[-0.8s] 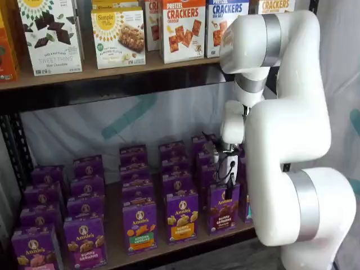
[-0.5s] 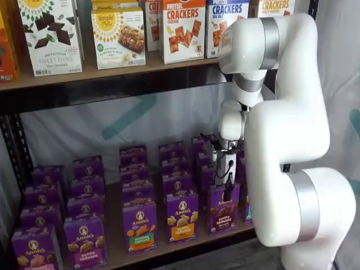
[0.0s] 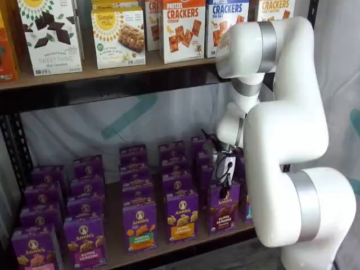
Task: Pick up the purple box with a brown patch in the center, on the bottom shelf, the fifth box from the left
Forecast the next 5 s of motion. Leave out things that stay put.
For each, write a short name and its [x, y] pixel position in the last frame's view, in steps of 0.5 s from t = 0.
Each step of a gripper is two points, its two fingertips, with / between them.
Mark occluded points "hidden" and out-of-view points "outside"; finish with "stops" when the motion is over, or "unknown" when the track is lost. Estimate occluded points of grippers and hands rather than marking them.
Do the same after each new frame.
purple chocolate Bunny Grahams box: [224, 208] [224, 208] [224, 208] [224, 208] [224, 208] [224, 208] [224, 209] [224, 209] [225, 210] [226, 213] [228, 215]
robot gripper: [223, 199]/[218, 189] [223, 202]/[218, 192] [222, 205]/[218, 195] [222, 207]/[218, 197] [222, 206]/[218, 198] [221, 206]/[218, 199] [221, 205]/[219, 201] [221, 205]/[219, 201] [222, 206]/[219, 201] [222, 208]/[220, 203] [224, 209]/[222, 205]

